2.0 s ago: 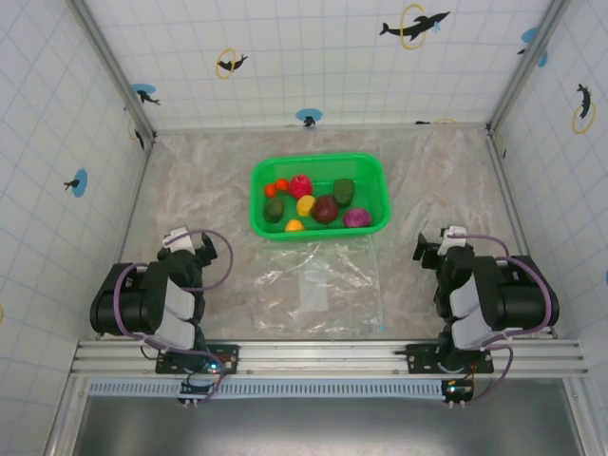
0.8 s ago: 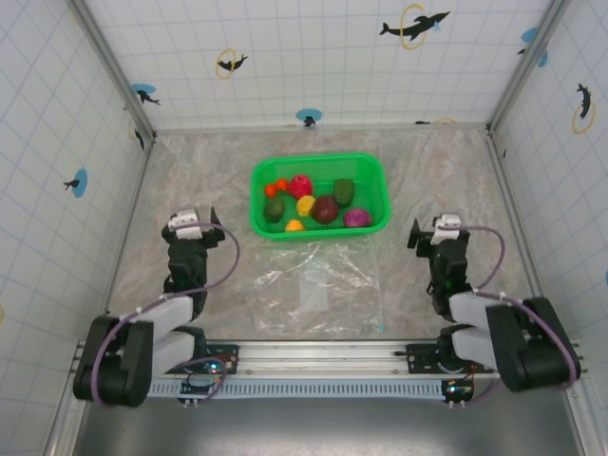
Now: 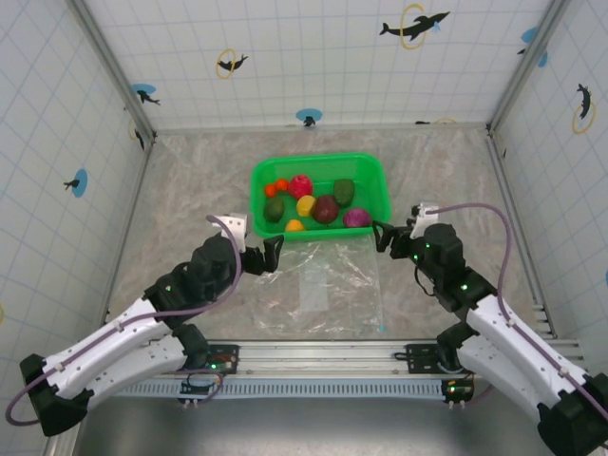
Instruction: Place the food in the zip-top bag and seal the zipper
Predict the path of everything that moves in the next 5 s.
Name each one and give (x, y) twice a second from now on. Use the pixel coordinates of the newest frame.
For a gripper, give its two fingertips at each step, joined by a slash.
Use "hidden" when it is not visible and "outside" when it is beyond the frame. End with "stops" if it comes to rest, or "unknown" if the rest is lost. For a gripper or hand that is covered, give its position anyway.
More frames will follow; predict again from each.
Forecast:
clear zip-top bag: (317, 288) (317, 288) (317, 288) (314, 286) (299, 287) (283, 288) stops
robot's left gripper: (248, 230)/(281, 237) (270, 287)/(288, 288) (266, 290)/(280, 289) (265, 279)/(279, 277) (261, 274)/(277, 272) (270, 242)/(291, 242) (252, 283)/(273, 280) (258, 274)/(276, 271) (256, 274)/(275, 271) (255, 274)/(273, 271) (259, 272)/(280, 271)
robot's right gripper: (374, 222)/(406, 220) (369, 254)/(385, 256) (362, 260)/(373, 263) (357, 260)/(363, 264) (342, 249)/(345, 251) (328, 242)/(330, 243) (336, 260)/(343, 261) (327, 257)/(333, 258) (336, 268)/(344, 271) (324, 256)/(329, 258) (322, 251)/(322, 251)

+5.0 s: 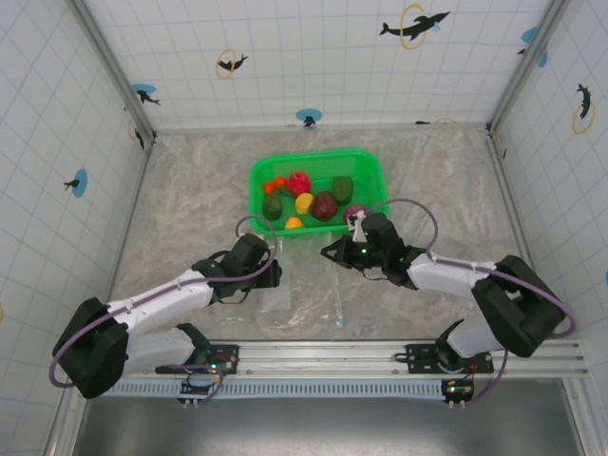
robot's left gripper: (258, 273)/(279, 271) (293, 264)/(323, 270) (296, 260)/(326, 265) (297, 258)/(326, 261) (302, 262)/(326, 265) (314, 260)/(314, 260) (305, 256)/(305, 256) (310, 257)/(310, 257) (307, 254)/(307, 254) (310, 257)/(310, 257) (312, 272)/(320, 272)
robot's right gripper: (322, 252)/(322, 252) (321, 241)/(321, 241) (319, 242)/(319, 242) (320, 240)/(320, 240) (318, 241)/(319, 241) (318, 242)/(318, 242) (319, 229)/(330, 232) (318, 256)/(330, 257) (323, 257)/(335, 257) (328, 263)/(331, 263) (334, 266)/(335, 266)

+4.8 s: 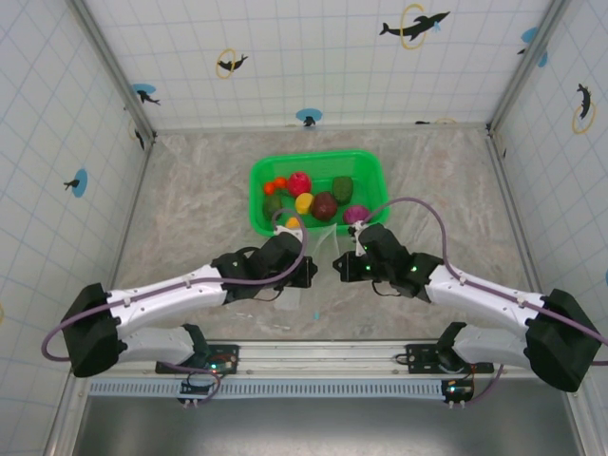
clear zip-top bag: (285, 280) (285, 280) (282, 277) (267, 272) (258, 267) (258, 267) (269, 266) (275, 266) (272, 262) (267, 259) (262, 257)
dark maroon fruit: (324, 206) (324, 206) (324, 206) (324, 206) (324, 206) (322, 205) (331, 186) (312, 216) (308, 237) (292, 256) (254, 273)
robot's left gripper: (313, 268)/(316, 268) (313, 266)/(316, 267) (306, 257)/(306, 257) (274, 251)/(274, 251) (261, 246)/(261, 246) (261, 250)/(261, 250) (283, 243)/(283, 243) (290, 238)/(290, 238) (290, 228)/(290, 228) (281, 220)/(281, 220) (276, 220)/(276, 220)
robot's right gripper: (334, 264)/(334, 264) (333, 265)/(333, 265) (328, 264)/(340, 261) (331, 207)/(352, 206) (310, 204)/(336, 201) (311, 207)/(332, 205) (320, 182)/(342, 180) (305, 220)/(323, 216) (295, 241)/(314, 233) (295, 258)/(316, 247) (285, 254)/(308, 241)

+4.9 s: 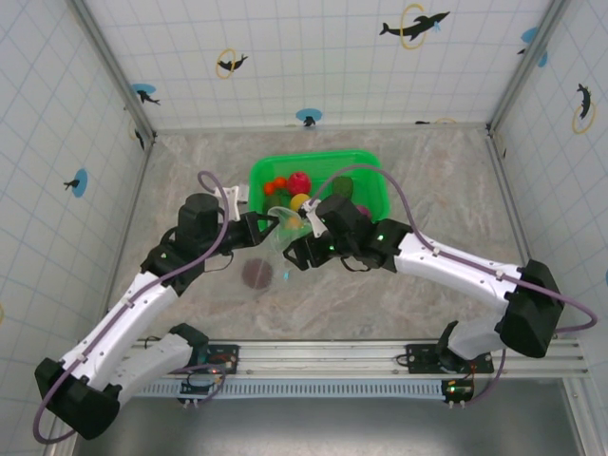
clear zip-top bag: (262, 257) (259, 256) (256, 254) (252, 253) (239, 249) (241, 249) (243, 249) (246, 250) (250, 249) stops
dark maroon fruit: (257, 274) (244, 273) (234, 272) (231, 272) (222, 271) (218, 270) (215, 270) (215, 270) (222, 270) (228, 268) (228, 262)
bright red apple: (298, 183) (298, 183) (298, 183) (298, 183) (300, 183) (306, 179) (313, 175) (317, 178) (297, 210) (277, 241) (267, 258)
robot's left gripper: (277, 220)/(277, 220) (269, 220)/(269, 220) (257, 222)/(257, 222) (249, 220)/(249, 220) (228, 213)/(228, 213) (236, 211)/(236, 211) (244, 212)/(244, 212) (255, 215)/(255, 215) (264, 211)/(264, 211) (267, 209)/(267, 209) (269, 207)/(269, 207)
robot's right gripper: (286, 254)/(309, 241) (289, 236)/(313, 224) (305, 205)/(334, 198) (316, 193)/(343, 192) (284, 172)/(311, 170) (291, 182)/(310, 182) (302, 175)/(321, 175) (309, 171)/(327, 170) (279, 212)/(293, 206) (266, 240)/(282, 232) (263, 237)/(286, 223)

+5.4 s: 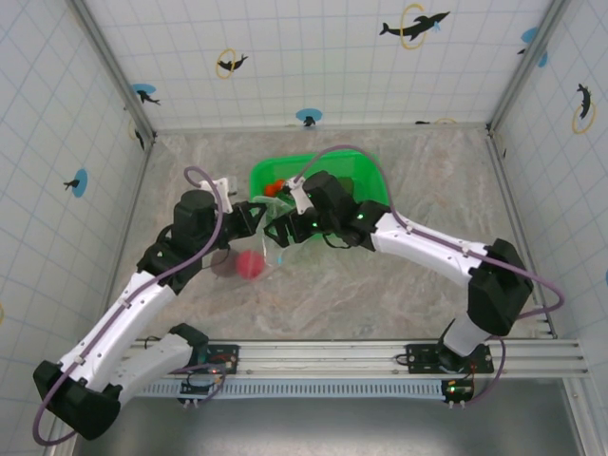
green bell pepper: (342, 190) (342, 190) (342, 192) (345, 188) (347, 185) (350, 181) (326, 196) (302, 211) (284, 226) (270, 241) (256, 257)
robot's right gripper: (266, 230)/(293, 215) (299, 186)/(325, 181) (322, 177)/(353, 176) (336, 184)/(360, 183) (337, 186)/(356, 187) (336, 167)/(355, 168) (325, 173)/(340, 175) (286, 190)/(298, 191) (275, 212)/(289, 211) (275, 221)/(294, 220) (277, 217)/(297, 213)

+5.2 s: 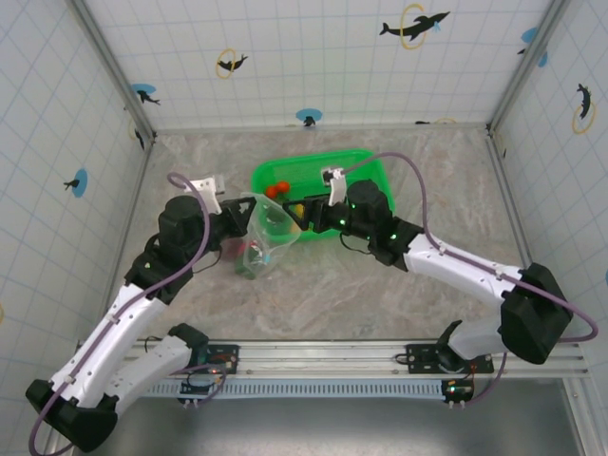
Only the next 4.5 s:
clear zip-top bag: (254, 239) (251, 239) (244, 228) (242, 217) (240, 211) (239, 214) (241, 218) (244, 220) (248, 222) (250, 223)
dark maroon fruit: (227, 249) (227, 248) (219, 247) (216, 239) (215, 234) (219, 238) (225, 243) (223, 244) stops
bright red apple: (250, 252) (248, 251) (241, 239) (240, 231) (239, 226) (240, 230) (241, 235) stops
green bell pepper: (250, 263) (250, 264) (243, 256) (234, 251) (228, 250) (231, 256) (236, 262) stops
yellow lemon: (306, 210) (306, 210) (306, 210) (306, 210) (306, 210) (306, 210) (309, 206) (317, 197) (326, 187) (331, 181)
robot's left gripper: (254, 200)/(254, 200) (248, 202)/(248, 202) (219, 196)/(219, 196) (215, 179)/(215, 179) (225, 183)/(225, 183) (219, 187)/(219, 187) (222, 191)/(222, 191) (228, 192)/(228, 192) (248, 195)/(248, 195) (267, 200)/(267, 200)
robot's right gripper: (285, 205)/(304, 201) (273, 224)/(285, 220) (274, 197)/(276, 197) (278, 180)/(295, 177) (291, 171)/(311, 170) (292, 204)/(316, 200) (298, 211)/(320, 206) (301, 210)/(319, 206) (322, 190)/(341, 188) (304, 197)/(320, 190)

